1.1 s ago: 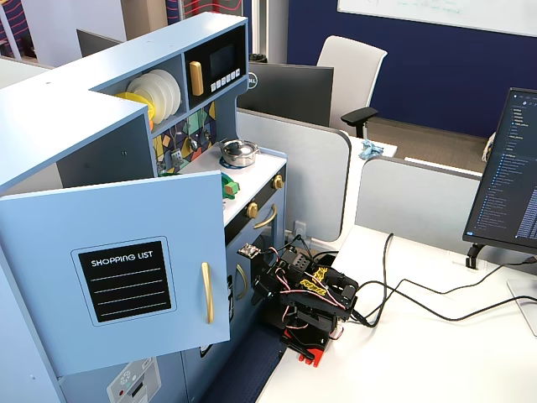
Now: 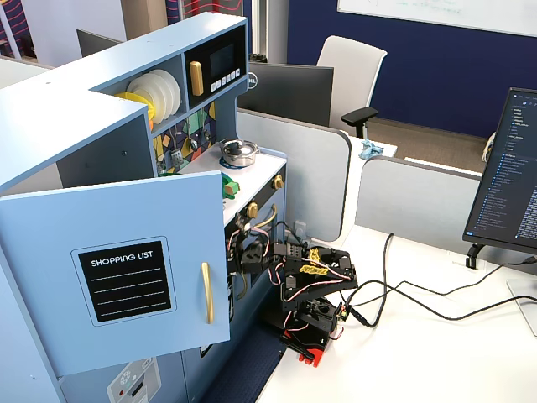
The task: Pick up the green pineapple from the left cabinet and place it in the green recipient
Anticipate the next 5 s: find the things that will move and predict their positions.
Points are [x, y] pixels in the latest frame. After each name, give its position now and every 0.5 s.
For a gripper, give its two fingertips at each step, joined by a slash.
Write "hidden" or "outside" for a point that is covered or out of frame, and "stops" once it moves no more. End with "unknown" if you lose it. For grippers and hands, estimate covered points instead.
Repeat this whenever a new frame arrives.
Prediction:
black robot gripper: [204, 270]/[206, 264] [185, 265]/[186, 259] [175, 284]/[175, 269] [161, 283]/[161, 262] [148, 278]/[148, 257] [137, 276]/[138, 257] [130, 274]/[131, 260] [142, 264]/[144, 252] [167, 249]/[169, 237] [191, 233]/[195, 222] [185, 186]/[191, 175]

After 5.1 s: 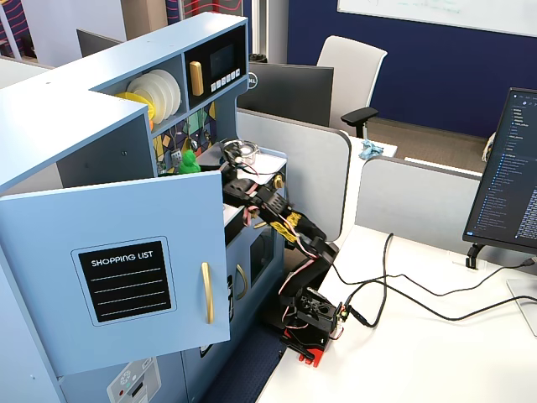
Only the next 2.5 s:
black robot gripper: [184, 176]/[190, 166] [171, 184]/[172, 167] [179, 194]/[182, 179] [223, 260]/[226, 252] [247, 298]/[249, 294] [247, 304]/[250, 300]

